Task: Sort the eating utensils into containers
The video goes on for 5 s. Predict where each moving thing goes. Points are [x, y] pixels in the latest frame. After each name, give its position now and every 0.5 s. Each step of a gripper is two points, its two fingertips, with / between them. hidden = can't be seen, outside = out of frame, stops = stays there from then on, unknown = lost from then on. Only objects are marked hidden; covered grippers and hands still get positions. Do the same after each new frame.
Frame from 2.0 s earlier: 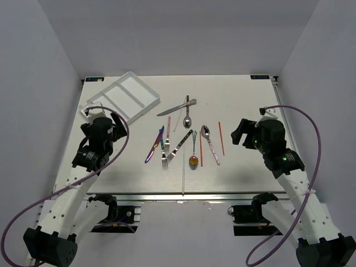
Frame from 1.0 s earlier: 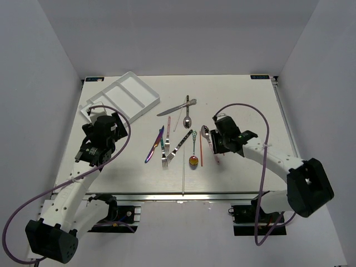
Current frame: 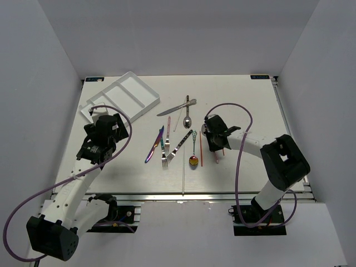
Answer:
pink-handled spoon: [209, 142] [185, 125] [138, 98] [132, 106] [133, 113] [133, 110] [117, 94] [119, 99] [120, 101] stops
robot's left gripper: [102, 136]/[120, 129] [133, 125]/[147, 119] [100, 125]/[117, 115] [117, 120]/[133, 111] [128, 108]/[129, 108] [133, 106]/[133, 106] [106, 81]/[106, 81] [113, 91]/[114, 89] [109, 89]/[117, 75] [97, 102]/[111, 91] [102, 134]/[118, 125]
robot's right gripper: [212, 148]/[213, 148] [189, 134]/[190, 134] [139, 101]/[139, 100] [136, 112]/[137, 112] [136, 123]/[137, 122] [140, 124]/[148, 117] [171, 113]/[183, 108] [177, 114]/[190, 109] [176, 104]/[190, 102] [182, 108]/[191, 107] [179, 107]/[193, 111]

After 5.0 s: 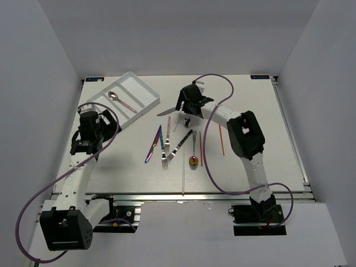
silver knife: [177, 107] [177, 107] [177, 107] [177, 107] [177, 107] [177, 107] [177, 108] [178, 108] [177, 107] [164, 88] [127, 69]
robot's left gripper: [102, 134]/[118, 125] [139, 87]/[157, 86] [172, 85]/[182, 94] [179, 96]/[184, 103] [179, 103]/[184, 108] [181, 103]/[185, 108] [182, 105]/[185, 109] [184, 106]/[185, 107] [183, 104]/[184, 105] [170, 78]/[172, 78] [118, 58]/[120, 57]
robot's right gripper: [179, 107]/[194, 111] [200, 96]/[214, 103] [215, 124]/[229, 128] [212, 131]/[227, 133] [212, 133]/[225, 135] [211, 133]/[225, 135] [210, 134]/[224, 136] stops

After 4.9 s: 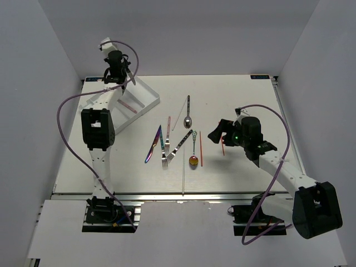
silver knife: [126, 67] [134, 79] [138, 86] [140, 90] stops
robot's left gripper: [122, 58]/[123, 57] [132, 70]/[133, 69] [127, 76]/[134, 70] [130, 82]/[143, 75] [140, 113]/[157, 112] [143, 146]/[157, 148] [144, 147]/[155, 149] [148, 148]/[154, 150] [152, 148]/[152, 148] stops

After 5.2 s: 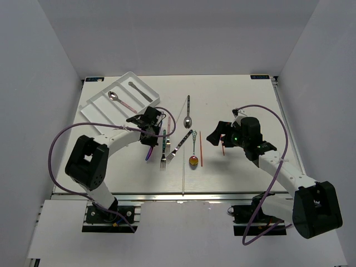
iridescent knife: [154, 140] [156, 106] [140, 77] [140, 85] [138, 94] stops
dark-handled spoon: [188, 115] [188, 115] [188, 115] [188, 115] [188, 115] [188, 115] [188, 115] [190, 115] [193, 103] [178, 117] [164, 116]
robot's left gripper: [154, 145]/[154, 145] [155, 108]/[155, 108] [142, 77]/[142, 77] [140, 84]/[141, 84] [131, 90]/[142, 80] [112, 105]/[130, 97] [111, 134]/[129, 130] [114, 134]/[132, 131] [136, 119]/[149, 113] [159, 108]/[167, 101] [168, 108]/[169, 107]
robot's right gripper: [207, 138]/[220, 138] [207, 138]/[220, 138] [207, 138]/[220, 138] [207, 137]/[220, 138] [207, 138]/[220, 139] [191, 118]/[206, 119] [184, 109]/[195, 108] [189, 111]/[190, 111] [193, 100]/[194, 100] [175, 113]/[176, 113] [165, 118]/[166, 118]

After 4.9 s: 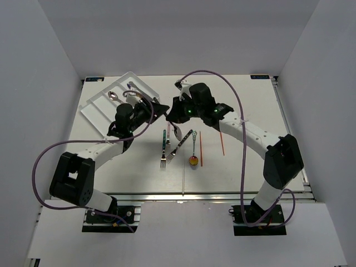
dark-handled spoon: [170, 121] [149, 105] [131, 98] [123, 98] [127, 99] stops
iridescent gold spoon: [194, 151] [194, 151] [194, 151] [194, 151] [194, 151] [194, 151] [194, 151] [194, 150] [194, 150] [184, 144] [172, 152]
robot's left gripper: [167, 109]/[169, 107] [161, 99]/[162, 99] [122, 85]/[122, 84] [113, 89]/[115, 87] [117, 97]/[124, 85] [97, 95]/[111, 83] [99, 135]/[116, 126] [101, 134]/[118, 126] [110, 132]/[126, 125] [154, 127]/[162, 123] [167, 127]/[174, 125]
robot's right gripper: [167, 118]/[168, 118] [163, 117]/[176, 113] [196, 123]/[212, 122] [197, 129]/[213, 127] [197, 127]/[213, 125] [190, 132]/[203, 131] [190, 141]/[199, 141] [192, 146]/[194, 146] [193, 146]/[193, 146] [181, 136]/[181, 136] [171, 141]/[171, 141]

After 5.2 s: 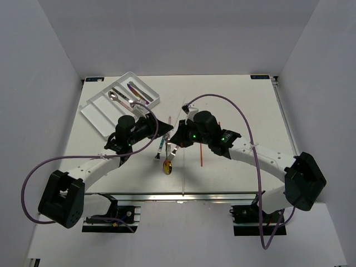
iridescent gold spoon: [167, 156] [161, 162] [161, 162] [162, 162] [164, 160] [165, 153] [168, 147] [165, 137] [159, 118] [124, 94] [123, 103]
green-handled fork: [161, 146] [152, 147] [152, 147] [151, 147] [148, 146] stops
pink-handled fork: [168, 135] [167, 136] [167, 136] [166, 136] [161, 136] stops
robot's left gripper: [171, 127]/[173, 127] [156, 128]/[165, 124] [121, 125]/[139, 121] [118, 132]/[137, 129] [118, 132]/[137, 130] [124, 132]/[142, 130] [159, 136]/[167, 137] [166, 132]/[167, 133] [156, 105]/[156, 105] [120, 82]/[120, 82] [117, 90]/[120, 87]
robot's right gripper: [170, 140]/[170, 140] [175, 142]/[184, 140] [159, 151]/[167, 149] [161, 156]/[164, 155] [162, 154]/[162, 154] [164, 149]/[164, 149] [166, 134]/[166, 134] [162, 140]/[162, 140] [177, 127]/[189, 124] [196, 126]/[212, 124] [197, 127]/[213, 124]

